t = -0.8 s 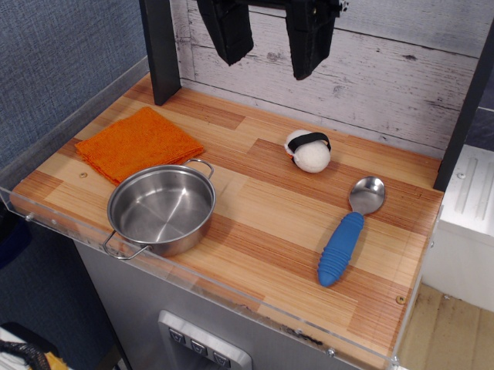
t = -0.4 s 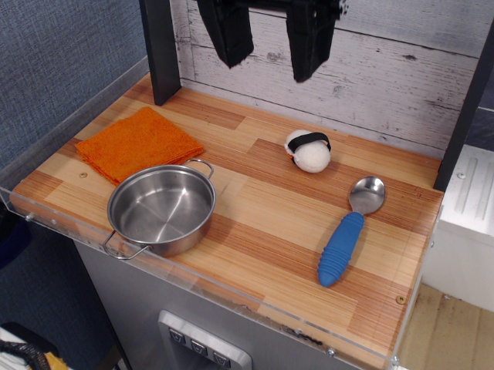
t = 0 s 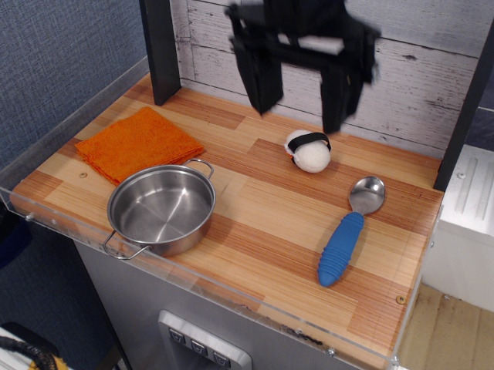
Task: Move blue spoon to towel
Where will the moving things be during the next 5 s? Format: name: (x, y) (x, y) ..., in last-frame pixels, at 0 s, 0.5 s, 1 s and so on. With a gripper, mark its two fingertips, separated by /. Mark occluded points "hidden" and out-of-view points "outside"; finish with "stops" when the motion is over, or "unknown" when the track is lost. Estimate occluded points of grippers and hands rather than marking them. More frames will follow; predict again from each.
blue-handled spoon: (351, 230) (351, 230) (351, 230) (351, 230) (352, 230) (356, 226) (377, 204) (371, 138) (348, 81) (317, 54) (265, 37)
black robot gripper: (264, 113)/(332, 133) (290, 178)/(351, 205) (309, 222)/(364, 253) (318, 235)/(368, 264) (324, 240)/(363, 264) (332, 241)/(362, 259) (350, 228)/(388, 245) (347, 169)/(396, 173) (343, 112)/(384, 99) (329, 81)/(357, 61) (273, 62)/(301, 43)

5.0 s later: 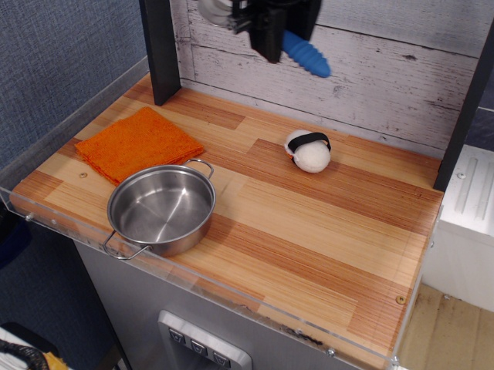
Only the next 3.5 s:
blue-handled spoon: (265, 37) (200, 55) (195, 78) (199, 97) (203, 115) (206, 130) stops
black robot gripper: (273, 62)/(301, 43) (213, 77)/(234, 57) (208, 99)/(226, 80) (212, 115)/(228, 98) (215, 133)/(230, 116) (218, 148)/(233, 130) (218, 154)/(238, 131) (219, 160)/(242, 133)

